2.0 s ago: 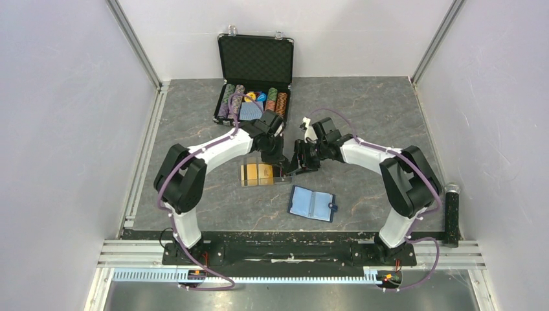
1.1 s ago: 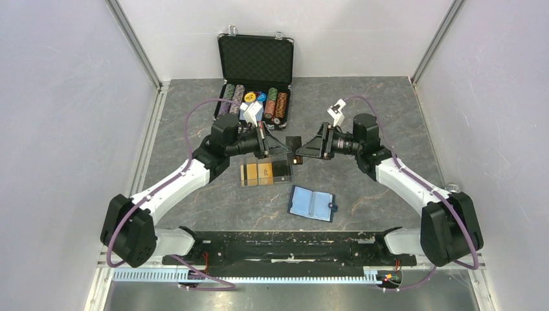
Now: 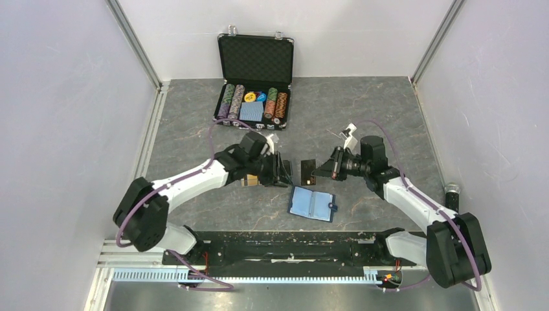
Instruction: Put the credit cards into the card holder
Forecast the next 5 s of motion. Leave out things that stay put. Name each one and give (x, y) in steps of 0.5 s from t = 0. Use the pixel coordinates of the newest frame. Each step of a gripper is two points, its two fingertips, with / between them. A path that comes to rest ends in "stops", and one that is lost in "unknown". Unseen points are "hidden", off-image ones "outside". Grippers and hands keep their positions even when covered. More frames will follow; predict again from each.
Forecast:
black credit card: (308, 172) (320, 191) (322, 199) (322, 200) (323, 200) (323, 200) (321, 202) (320, 203) (318, 202) (311, 202) (307, 201)
robot's left gripper: (288, 185)/(292, 184) (286, 202)/(291, 202) (289, 209)/(289, 209) (294, 209)/(294, 209) stops
robot's right gripper: (312, 173)/(312, 173) (325, 192)/(325, 192) (325, 201)/(325, 201) (325, 201)/(325, 201) (326, 204)/(326, 204) (327, 200)/(327, 200) (325, 202)/(325, 202) (323, 204)/(323, 204) (322, 204)/(322, 204) (316, 203)/(316, 203) (309, 201)/(312, 202)

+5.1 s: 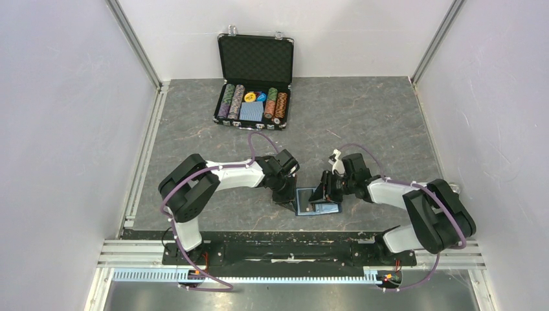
clear card tray: hidden hidden (267, 171) (267, 171) (276, 169) (286, 168) (279, 167) stops
orange credit card: hidden hidden (250, 174) (250, 174) (260, 174) (271, 173) (264, 173) stops
robot's left gripper: (295, 209)/(295, 209) (293, 196)/(298, 196) (254, 169)/(263, 165) (232, 177)/(241, 174) (241, 176)/(244, 176) (262, 176)/(264, 176) (254, 179)/(258, 178) (253, 175)/(256, 174) (255, 173)/(260, 172) (250, 174)/(254, 173) (255, 172)/(260, 171)
robot's right gripper: (309, 200)/(313, 202) (308, 195)/(323, 198) (305, 187)/(322, 189) (303, 179)/(321, 180) (301, 172)/(319, 172) (297, 163)/(315, 164) (289, 155)/(303, 155) (287, 154)/(304, 153) (289, 146)/(307, 143) (278, 153)/(290, 150) (272, 165)/(282, 162)

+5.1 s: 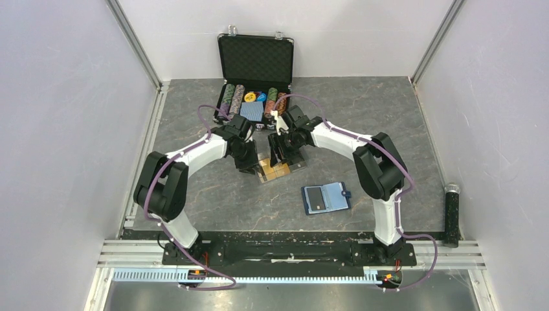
robot's right gripper: (272, 165)/(281, 162) (272, 169)/(278, 167) (270, 169)/(272, 169) (271, 168)/(271, 168) (272, 170)/(272, 170) stops

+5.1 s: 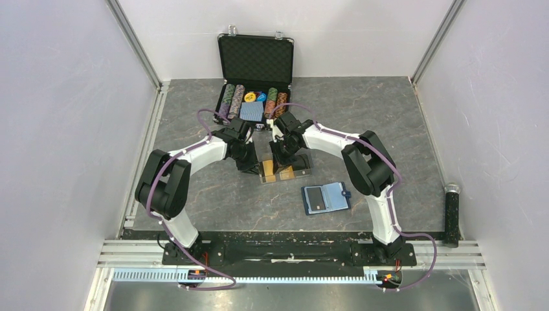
orange credit card: (268, 171) (267, 170) (269, 170) (269, 170) (269, 169) (269, 163) (272, 149) (274, 139) stops
robot's left gripper: (260, 173)/(261, 173) (260, 173)/(261, 173) (259, 173)/(260, 173) (259, 173)/(260, 173) (260, 173)/(260, 173) (257, 173)/(260, 173) (255, 152)/(266, 148) (268, 147)/(274, 143) (275, 143)/(275, 143) (272, 147)/(272, 147) (272, 142)/(272, 142)
robot's right gripper: (274, 173)/(274, 173) (274, 172)/(274, 172) (264, 168)/(264, 168) (264, 168)/(268, 168) (266, 171)/(268, 171) (267, 169)/(267, 169) (273, 150)/(273, 150) (276, 139)/(276, 139) (272, 136)/(281, 140) (275, 137)/(282, 140) (285, 144)/(288, 146)

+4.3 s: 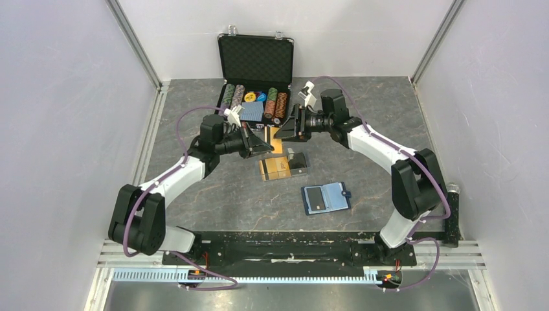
robot's right gripper: (275, 136)/(280, 139) (284, 142)/(288, 144) (284, 143)/(287, 144) (284, 145)/(287, 147) (284, 145)/(287, 146) (281, 147)/(284, 148) (281, 146)/(284, 148) (283, 144)/(285, 146) (282, 142)/(285, 144) (285, 139)/(288, 141) (281, 145)/(284, 147)

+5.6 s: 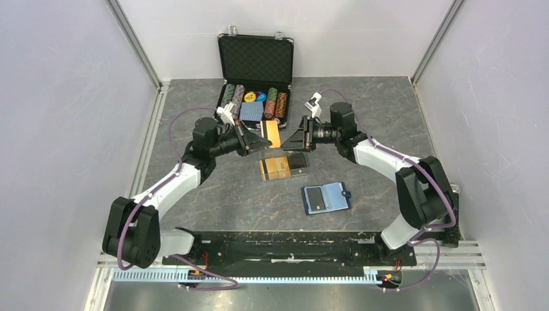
orange credit card: (270, 134) (270, 132) (273, 131) (278, 133) (285, 136) (303, 130) (316, 142) (321, 152) (318, 152) (313, 153) (310, 168)
orange credit card: hidden hidden hidden hidden (280, 139) (275, 149) (275, 160) (273, 166) (269, 166) (269, 166) hidden
robot's left gripper: (271, 143)/(271, 143) (272, 142)/(272, 142) (274, 140)/(274, 140) (278, 142)/(278, 142) (281, 146)/(281, 146) (276, 157)/(276, 157) (275, 170)/(275, 170) (264, 172)/(271, 171) (281, 150)/(289, 148) (306, 153)/(310, 151) (308, 155)/(308, 155)
robot's right gripper: (282, 146)/(284, 148) (281, 146)/(283, 148) (279, 141)/(281, 143) (279, 141)/(279, 141) (287, 143)/(287, 143) (305, 132)/(305, 132) (318, 148)/(318, 148) (325, 161)/(325, 161) (319, 161)/(319, 161) (315, 155)/(315, 155) (315, 162)/(322, 163)

